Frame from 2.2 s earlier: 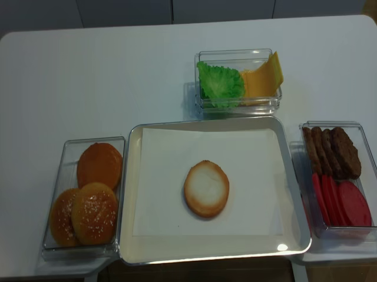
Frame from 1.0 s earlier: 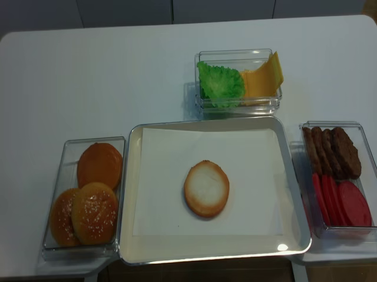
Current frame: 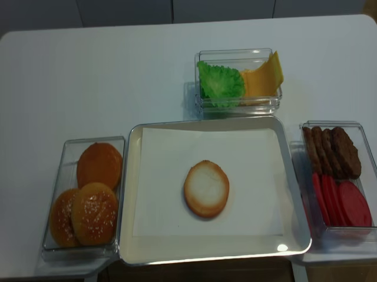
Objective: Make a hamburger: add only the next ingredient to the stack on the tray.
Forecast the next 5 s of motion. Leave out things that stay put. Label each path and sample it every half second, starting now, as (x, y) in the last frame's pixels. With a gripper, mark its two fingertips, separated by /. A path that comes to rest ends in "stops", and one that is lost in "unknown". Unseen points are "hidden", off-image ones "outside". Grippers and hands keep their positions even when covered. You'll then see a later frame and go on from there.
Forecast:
green lettuce leaf: (221, 85) (221, 85) (221, 85) (221, 85) (221, 85) (221, 85) (221, 85) (222, 85) (220, 82) (219, 73) (229, 81)
black robot gripper: outside (338, 171)/(340, 162) (290, 84)/(291, 73) (223, 54)/(223, 44) (201, 59)/(197, 51) (202, 74)/(191, 68) (206, 80)/(193, 75) (202, 77)/(194, 72) (199, 68)/(195, 63) (205, 50)/(201, 44) (223, 53)/(219, 45)

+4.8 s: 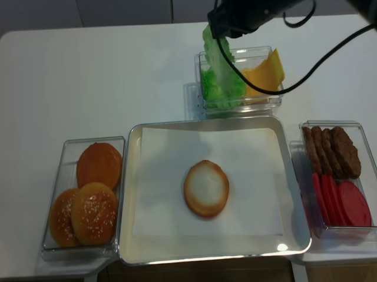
green lettuce leaf: (222, 65) (240, 106) (247, 163) (234, 163) (223, 166) (222, 177) (221, 182) stops
black robot gripper: (215, 35)/(211, 28) (234, 80)/(231, 70) (239, 143)/(235, 135) (228, 149)/(226, 141) (218, 147)/(215, 140) (214, 150)/(210, 142) (213, 156)/(205, 146) (236, 165)/(226, 156) (273, 173)/(262, 161) (317, 218)/(311, 207) (356, 260)/(355, 249)

